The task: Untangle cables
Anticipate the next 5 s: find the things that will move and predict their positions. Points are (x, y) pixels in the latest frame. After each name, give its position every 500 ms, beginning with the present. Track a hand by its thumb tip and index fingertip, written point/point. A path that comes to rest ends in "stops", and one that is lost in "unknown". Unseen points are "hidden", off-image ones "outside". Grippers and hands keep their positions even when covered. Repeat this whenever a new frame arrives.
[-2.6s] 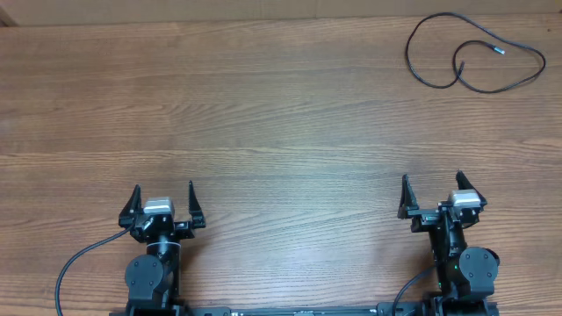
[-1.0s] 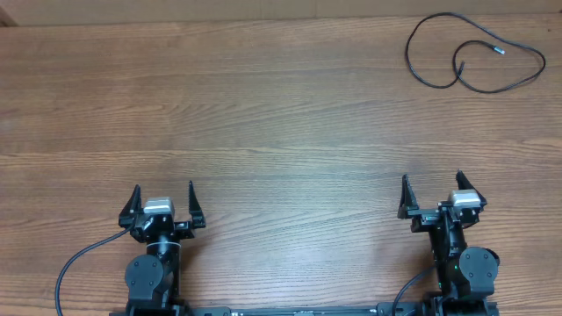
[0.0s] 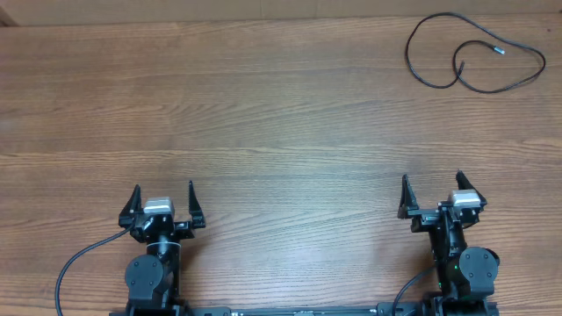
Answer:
black cable with silver plug: (475, 54) (475, 54) (475, 54) (475, 54) (475, 55) (475, 57) (478, 67) (517, 121) hidden hidden hidden
human hand: outside outside outside outside (502, 145)/(516, 126) (474, 107)/(485, 88) (472, 127)/(485, 103) outside outside outside outside

